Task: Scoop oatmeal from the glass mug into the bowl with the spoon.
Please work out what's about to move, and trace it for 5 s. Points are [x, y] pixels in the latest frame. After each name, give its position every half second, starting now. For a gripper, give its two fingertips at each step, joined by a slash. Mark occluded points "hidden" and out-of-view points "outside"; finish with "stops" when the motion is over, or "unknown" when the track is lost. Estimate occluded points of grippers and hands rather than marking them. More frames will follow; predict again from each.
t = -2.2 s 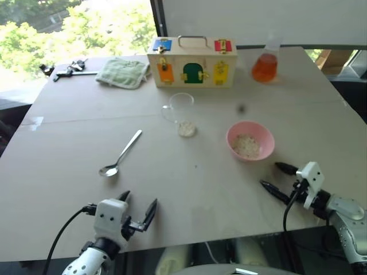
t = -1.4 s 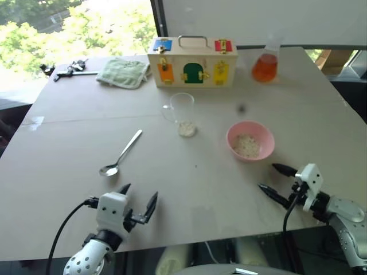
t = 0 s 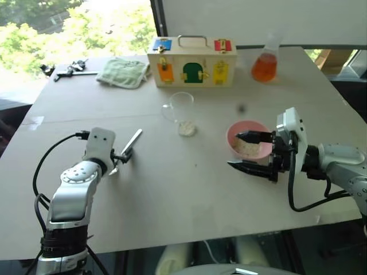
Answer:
metal spoon: [119, 156] [133, 151] [151, 145] [175, 135] [189, 130] [201, 127] [210, 123] [229, 108] [242, 87] [249, 70] [244, 69]
left gripper: [107, 148]/[131, 150] [126, 146]/[142, 148] [149, 141]/[157, 144] [176, 132]/[179, 134] [189, 128]/[192, 131] [200, 125]/[203, 128] [183, 118]/[191, 124] [149, 109]/[164, 118] [139, 113]/[154, 122] [145, 108]/[161, 115] [150, 102]/[164, 108]
right gripper: [236, 135]/[227, 162] [232, 133]/[223, 158] [227, 131]/[218, 153] [217, 122]/[209, 138] [212, 113]/[210, 124] [207, 107]/[211, 113] [217, 103]/[221, 108] [239, 88]/[241, 94] [251, 67]/[254, 73] [258, 49]/[260, 56] [252, 48]/[254, 55]

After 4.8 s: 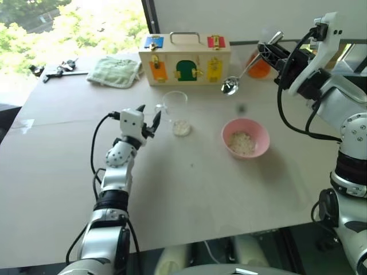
metal spoon: [249, 67] [236, 72] [223, 77] [208, 91] [206, 94] [204, 98] [203, 99] [203, 97] [203, 93] [202, 105] [209, 116]
clear glass mug: [177, 113] [184, 110] [191, 106] [200, 105] [201, 107] [201, 110] [201, 107] [202, 98] [201, 95] [202, 101] [208, 116]
spoonful of oatmeal: [182, 129] [186, 126] [191, 122] [197, 122] [198, 125] [199, 127] [199, 124] [200, 114] [198, 109] [200, 118] [205, 131]
left gripper: [145, 104]/[161, 111] [158, 99]/[169, 104] [170, 93]/[177, 97] [183, 89]/[186, 92] [188, 91]/[191, 94] [193, 92]/[196, 95] [192, 89]/[195, 92] [188, 78]/[191, 81] [182, 74]/[185, 77] [188, 82]/[191, 85] [201, 95]/[204, 98]
right gripper: [258, 46]/[260, 53] [242, 51]/[245, 58] [227, 56]/[230, 63] [208, 74]/[212, 80] [203, 77]/[204, 82] [198, 80]/[195, 84] [196, 81]/[193, 85] [199, 80]/[196, 84] [201, 74]/[198, 78] [199, 92]/[198, 98] [205, 101]/[204, 105]

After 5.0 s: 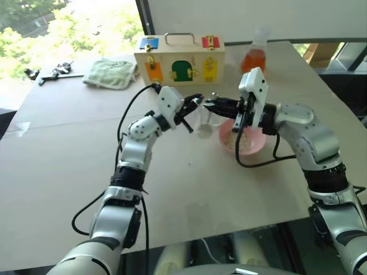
metal spoon: [209, 116] [207, 117] [211, 115] [217, 105] [224, 96] [235, 91] [246, 87] [257, 88] [255, 96] [254, 104] [247, 101]
clear glass mug: [208, 116] [204, 119] [205, 119] [204, 117] [201, 113] [201, 114] [201, 114] [199, 113] [198, 112] [197, 111] [195, 110]
spoonful of oatmeal: [205, 131] [193, 132] [194, 131] [198, 121] [202, 113] [209, 107] [217, 102] [227, 104] [234, 119] [240, 134] [243, 140]
left gripper: [201, 95]/[204, 98] [197, 97]/[200, 101] [197, 98]/[200, 101] [193, 99]/[195, 103] [188, 95]/[190, 99] [188, 96]/[190, 99] [187, 96]/[189, 99] [186, 95]/[188, 98] [184, 94]/[187, 97] [182, 93]/[185, 97] [181, 93]/[184, 96]
right gripper: [205, 101]/[204, 105] [213, 105]/[216, 109] [218, 102]/[221, 107] [229, 87]/[232, 92] [236, 80]/[239, 85] [248, 76]/[251, 81] [260, 71]/[262, 77] [269, 72]/[271, 78] [262, 80]/[262, 86] [255, 88]/[254, 93] [250, 85]/[248, 89]

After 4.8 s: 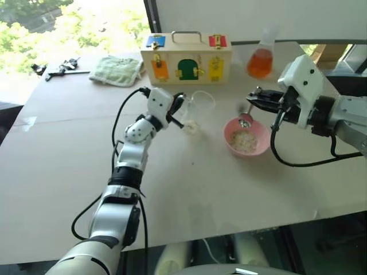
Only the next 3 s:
metal spoon: [249, 109] [243, 88] [236, 66] [212, 82] [194, 94] [189, 104] [188, 111]
clear glass mug: [196, 111] [194, 110] [193, 109] [188, 108] [185, 100] [184, 106] [183, 112]
left gripper: [182, 93]/[185, 96] [180, 93]/[182, 96] [177, 92]/[180, 95] [171, 92]/[174, 96] [168, 89]/[171, 91] [156, 98]/[172, 102] [149, 111]/[173, 115]
right gripper: [249, 95]/[247, 98] [251, 70]/[251, 75] [252, 46]/[255, 52] [223, 63]/[225, 69] [228, 67]/[231, 74] [242, 126]/[236, 141] [253, 176]/[241, 198]

